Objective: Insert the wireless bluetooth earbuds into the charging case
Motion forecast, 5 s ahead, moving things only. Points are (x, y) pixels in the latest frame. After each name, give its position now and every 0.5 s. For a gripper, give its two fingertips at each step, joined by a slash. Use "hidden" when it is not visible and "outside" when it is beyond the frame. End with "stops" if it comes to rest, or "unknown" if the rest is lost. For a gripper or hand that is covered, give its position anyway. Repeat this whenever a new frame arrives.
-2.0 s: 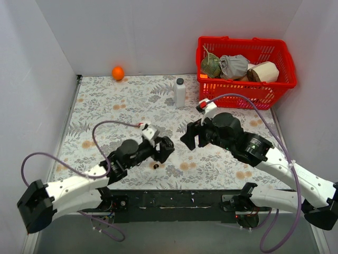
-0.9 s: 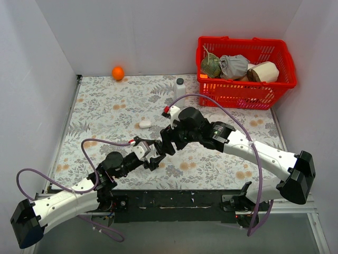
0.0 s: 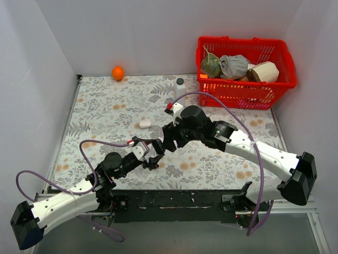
black charging case: (158, 147) (159, 145) (160, 145) (162, 143) (168, 141) (172, 146) (169, 151) (168, 151) (164, 151) (152, 149) (152, 150)
robot's left gripper: (155, 141)/(165, 154) (155, 140)/(164, 153) (155, 140)/(165, 153) (155, 137)/(169, 152) (161, 140)/(173, 156) (170, 151)/(172, 166) (171, 149)/(173, 162) (171, 153)/(172, 158) (169, 153)/(169, 159) (155, 149)/(157, 154) (154, 152)/(157, 156)
robot's right gripper: (163, 145)/(171, 138) (162, 142)/(171, 134) (162, 142)/(166, 138) (165, 139)/(165, 139) (171, 134)/(171, 134) (173, 141)/(173, 141) (170, 146)/(170, 146) (169, 145)/(169, 145) (166, 150)/(170, 139) (180, 143)/(185, 139) (167, 165)/(171, 160)

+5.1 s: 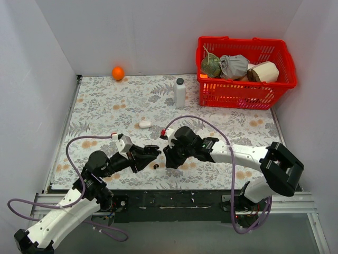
black charging case: (152, 150) (147, 151) (146, 151) (146, 152) (146, 152) (147, 150) (155, 145) (168, 146) (168, 144) stops
black earbud: (156, 166) (156, 166) (156, 166) (156, 166) (156, 166) (160, 161) (169, 131) (175, 139) hidden hidden hidden
robot's left gripper: (154, 152)/(156, 156) (150, 151)/(153, 156) (149, 152)/(152, 157) (149, 152)/(152, 157) (149, 152)/(152, 157) (149, 151)/(152, 156) (159, 145)/(161, 150) (172, 148)/(172, 153) stops
robot's right gripper: (166, 165)/(170, 161) (156, 162)/(160, 156) (155, 165)/(158, 160) (154, 166)/(156, 162) (155, 164)/(155, 164) (160, 161)/(160, 161) (173, 126)/(173, 126) (177, 137)/(177, 137) (176, 144)/(176, 144) (174, 145)/(174, 145) (174, 143)/(174, 143)

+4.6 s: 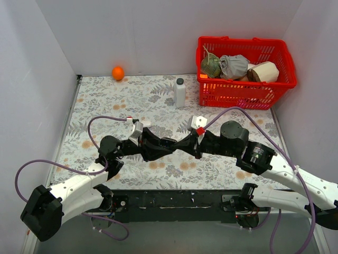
black charging case: (168, 143) (168, 143) (168, 142) (161, 144) (150, 150) (148, 152) stops
robot's left gripper: (172, 146)/(172, 151) (172, 145)/(172, 150) (172, 143)/(172, 149) (168, 144)/(169, 149) (153, 151)/(155, 157) (152, 152)/(153, 158) stops
robot's right gripper: (174, 145)/(174, 145) (174, 143)/(174, 143) (174, 144)/(175, 141) (182, 137)/(186, 130) (175, 154)/(179, 150) (160, 153)/(163, 150) (162, 155)/(162, 155) (161, 153)/(161, 153) (161, 146)/(161, 146) (159, 144)/(162, 141) (154, 154)/(157, 150)

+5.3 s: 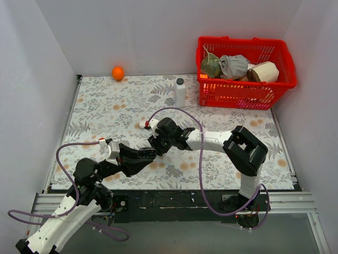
black charging case: (147, 153) (147, 153) (147, 153) (148, 152) (151, 148) (159, 141) (168, 146) (172, 149) stops
robot's left gripper: (151, 153)/(153, 159) (151, 153)/(153, 159) (151, 153)/(153, 159) (151, 153)/(153, 158) (155, 148)/(157, 154) (161, 141)/(163, 147) (174, 149)/(174, 155) (175, 154)/(173, 159) stops
robot's right gripper: (153, 152)/(157, 148) (155, 152)/(159, 148) (159, 148)/(160, 147) (161, 146)/(161, 146) (165, 140)/(165, 140) (178, 140)/(178, 140) (179, 147)/(179, 147) (173, 148)/(173, 148) (169, 148)/(169, 148) (166, 149)/(166, 149) (166, 149)/(167, 145)

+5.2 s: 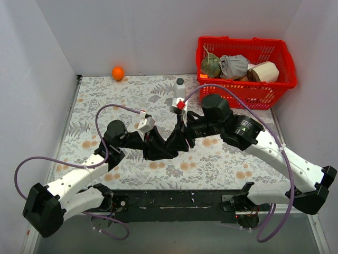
black charging case: (171, 149) (171, 148) (170, 145) stops
robot's left gripper: (174, 152)/(173, 157) (173, 152)/(172, 157) (173, 147)/(173, 152) (173, 146)/(173, 152) (173, 146)/(173, 151) (172, 145)/(173, 150) (172, 144)/(173, 149) (174, 145)/(174, 150) stops
robot's right gripper: (166, 147)/(167, 140) (173, 132)/(177, 124) (171, 138)/(179, 123) (168, 141)/(177, 125) (168, 142)/(177, 126) (167, 142)/(176, 126) (169, 137)/(178, 121) (171, 139)/(173, 131) (168, 140)/(169, 138) (168, 143)/(168, 141) (166, 142)/(168, 138)

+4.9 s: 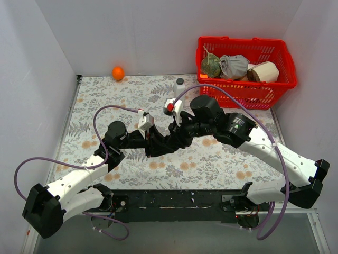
black charging case: (171, 143) (171, 143) (171, 143) (171, 142) (171, 142) (170, 140) (170, 141) (170, 142) (169, 143) (167, 138) (166, 130)
robot's left gripper: (174, 146)/(174, 151) (174, 146)/(174, 151) (174, 145)/(174, 150) (174, 144)/(174, 149) (174, 144)/(174, 149) (174, 142)/(174, 147) (174, 143)/(174, 148) (172, 143)/(173, 148) (172, 143)/(173, 148) (171, 137)/(172, 142) (167, 139)/(170, 138)
robot's right gripper: (167, 143)/(168, 138) (166, 140)/(166, 140) (167, 140)/(167, 140) (167, 139)/(167, 139) (167, 139)/(167, 139) (166, 142)/(168, 137) (173, 131)/(178, 123) (178, 124)/(178, 124) (171, 135)/(171, 135) (180, 132)/(182, 130) (189, 146)/(194, 143)

